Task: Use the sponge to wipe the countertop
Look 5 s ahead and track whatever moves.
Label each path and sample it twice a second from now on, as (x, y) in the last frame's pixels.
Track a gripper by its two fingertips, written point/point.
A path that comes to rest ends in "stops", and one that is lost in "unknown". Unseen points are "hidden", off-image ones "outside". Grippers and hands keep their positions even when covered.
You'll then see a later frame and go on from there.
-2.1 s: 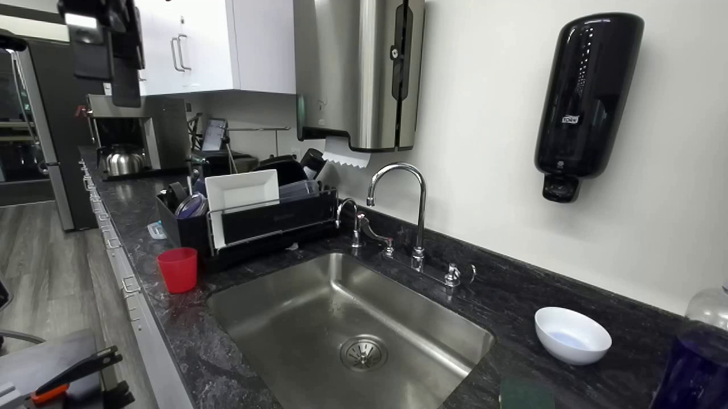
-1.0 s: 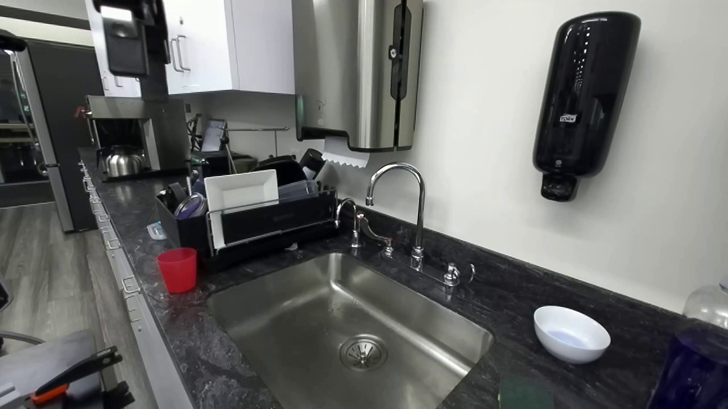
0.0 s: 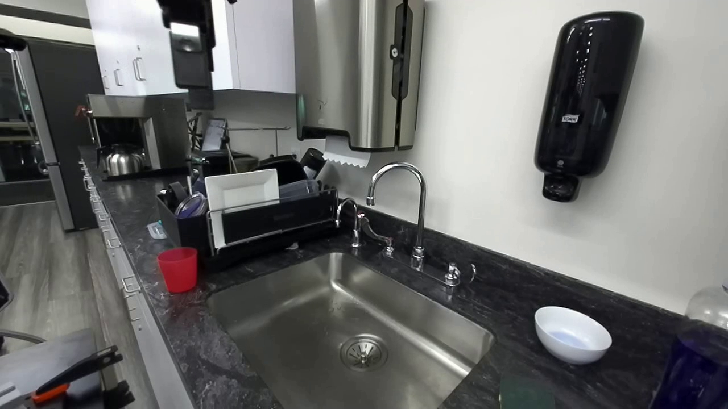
gripper: (191, 89)/(200, 108) (285, 134)/(269, 140) (363, 199)/(334, 187) (425, 240)/(388, 220) (425, 238)/(387, 218) (442, 253)/(401, 231) (497, 320)/(446, 286) (518, 349)/(466, 311) (542, 391)/(486, 345) (558, 399)/(500, 353) (546, 394)/(512, 366)

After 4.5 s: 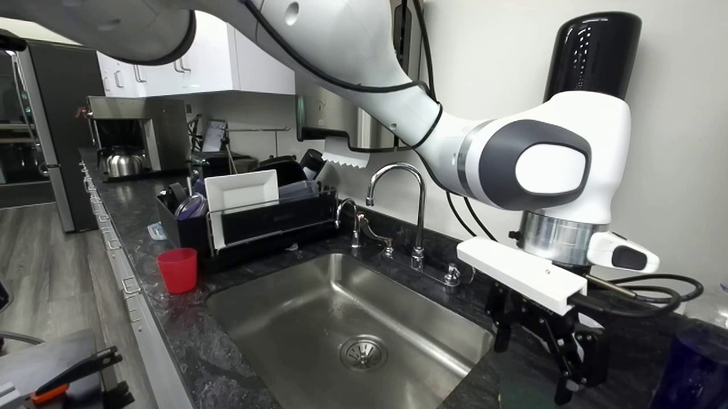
gripper: (558, 399)/(501, 353) (545, 393)/(513, 366) (532, 382)/(531, 381) (537, 389)/(537, 389) (526, 394)/(526, 393) (520, 393)/(520, 393) (516, 398)/(515, 398) outside outside outside (498, 393)/(498, 392)

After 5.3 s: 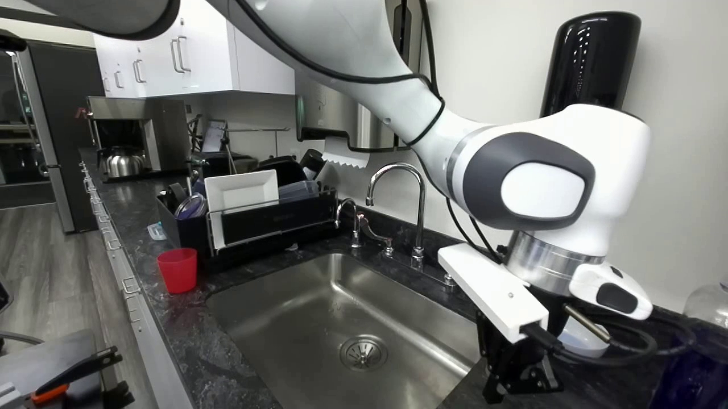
gripper: (492, 400)/(491, 399) (458, 401)/(458, 400) (447, 405)/(447, 404) outside outside outside (513, 398)/(513, 397) outside outside outside (457, 386)/(456, 386)

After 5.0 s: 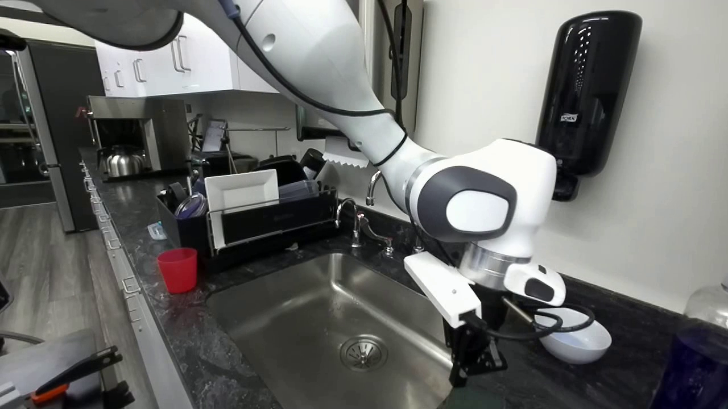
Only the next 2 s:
gripper: (457, 386)/(456, 386) (491, 378)/(491, 377) (523, 379)/(520, 376) (523, 331)/(494, 306) (513, 321)/(468, 284)

